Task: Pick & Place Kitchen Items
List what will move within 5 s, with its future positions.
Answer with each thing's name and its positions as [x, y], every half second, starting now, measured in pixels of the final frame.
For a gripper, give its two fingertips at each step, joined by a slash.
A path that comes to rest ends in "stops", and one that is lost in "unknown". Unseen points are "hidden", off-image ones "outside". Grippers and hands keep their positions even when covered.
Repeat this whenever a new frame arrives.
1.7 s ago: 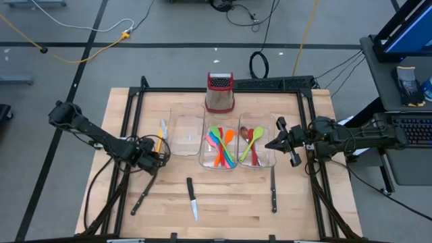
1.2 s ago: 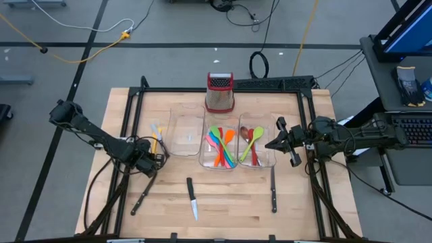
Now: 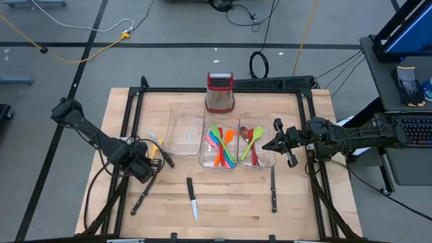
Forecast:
yellow silicone spatula: [153, 155] [149, 159] [147, 162] [145, 160] [144, 160] [155, 152] [167, 142] [200, 138] [225, 131] [238, 140] [234, 139]
robot's left gripper: [146, 165]/[148, 166] [142, 165]/[144, 166] [140, 168]/[142, 168] [137, 168]/[139, 168] [135, 170]/[137, 170] [144, 167]/[146, 168] [157, 159]/[159, 160] [185, 156]/[187, 157] [207, 148]/[208, 150] [219, 155]/[219, 156] [216, 156]/[216, 157]
robot's right gripper: [262, 148]/[262, 148] [262, 148]/[262, 148] [262, 148]/[262, 148] [262, 148]/[262, 148] [262, 148]/[262, 148] [262, 148]/[262, 148] [262, 149]/[262, 148] [252, 152]/[252, 151] [242, 154]/[242, 154] [238, 149]/[238, 148] [234, 147]/[233, 135]

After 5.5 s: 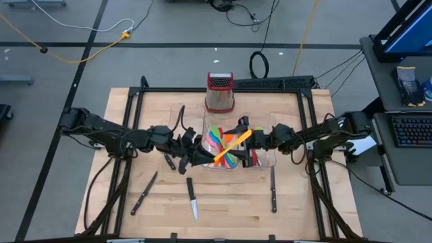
yellow silicone spatula: [234, 144] [234, 144] [234, 143] [233, 143] [232, 146] [228, 138] [228, 132] [221, 134] [218, 138] [217, 144] [215, 142]
robot's left gripper: [216, 159]/[215, 160] [216, 159]/[215, 160] [216, 158]/[216, 159] [216, 160]/[215, 162] [216, 160]/[215, 162] [214, 150]/[214, 154] [205, 133]/[206, 138] [202, 133]/[203, 139] [201, 137]/[203, 142] stops
robot's right gripper: [224, 150]/[223, 134] [225, 156]/[222, 140] [222, 158]/[219, 142] [220, 155]/[219, 147] [220, 152]/[220, 151] [219, 145]/[219, 144] [224, 139]/[225, 138] [221, 142]/[221, 142] [218, 148]/[218, 148] stops

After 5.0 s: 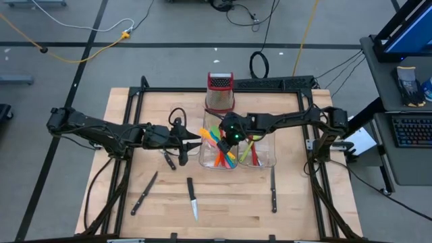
robot's left gripper: [201, 137]/[203, 143] [201, 137]/[202, 143] [201, 137]/[202, 143] [201, 138]/[202, 144] [199, 147]/[200, 153] [187, 171]/[188, 176] [180, 180]/[182, 184] [179, 178]/[181, 182] [180, 177]/[182, 181] [180, 176]/[182, 181] [174, 184]/[177, 187]
robot's right gripper: [219, 147]/[219, 146] [223, 143]/[224, 142] [224, 141]/[224, 141] [223, 141]/[224, 141] [221, 144]/[223, 142] [232, 152]/[232, 151] [252, 156]/[252, 156] [258, 158]/[258, 158] stops

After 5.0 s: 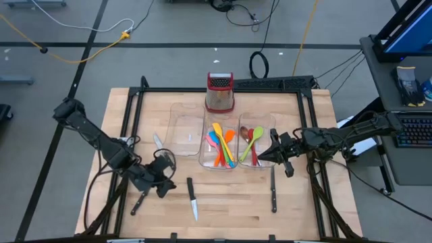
slim knife with black handle: [144, 194] [144, 194] [144, 194] [144, 194] [144, 193] [143, 193] [143, 195] [152, 205] [172, 200] [178, 164] [186, 127]
robot's left gripper: [174, 184]/[177, 187] [151, 195]/[155, 198] [140, 199]/[144, 202] [138, 196]/[144, 200] [135, 194]/[144, 199] [136, 194]/[143, 198] [140, 195]/[141, 196] [150, 206]/[151, 207] [172, 203]/[173, 204] [180, 169]/[181, 170] [187, 130]/[188, 130]

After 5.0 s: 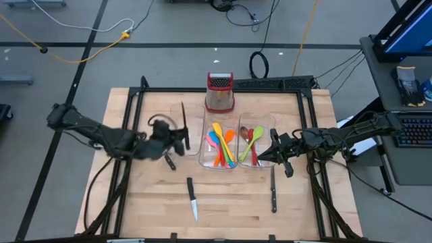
slim knife with black handle: [186, 127] [185, 130] [185, 133] [187, 135] [189, 137] stops
robot's left gripper: [187, 130]/[188, 130] [186, 126]/[187, 126] [184, 134]/[185, 134] [185, 138]/[186, 138] [187, 140]/[189, 141] [187, 139]/[192, 143] [184, 126]/[189, 130] [179, 139]/[182, 145] [173, 148]/[174, 152] [169, 149]/[168, 153] [168, 151]/[167, 156]
robot's right gripper: [257, 158]/[257, 158] [257, 158]/[257, 158] [257, 159]/[257, 159] [257, 159]/[257, 159] [257, 159]/[257, 159] [257, 159]/[257, 159] [257, 159]/[257, 159] [260, 165]/[260, 165] [268, 181]/[268, 181] [273, 190]/[273, 190] [272, 194]/[272, 194]

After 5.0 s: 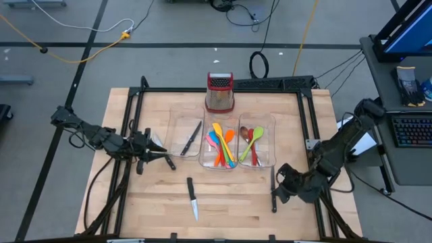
slim knife with black handle: [273, 189] [273, 189] [273, 189] [273, 189] [273, 189] [273, 189] [273, 189] [275, 189] [277, 188] [291, 186] [292, 173]
robot's right gripper: [272, 194]/[272, 194] [285, 195]/[285, 195] [286, 200]/[286, 200] [280, 201]/[287, 198] [271, 200]/[281, 197] [274, 198]/[284, 196] [276, 195]/[284, 194] [278, 190]/[283, 190] [286, 189]/[288, 189] [295, 193]/[297, 193] [294, 181]/[297, 181]

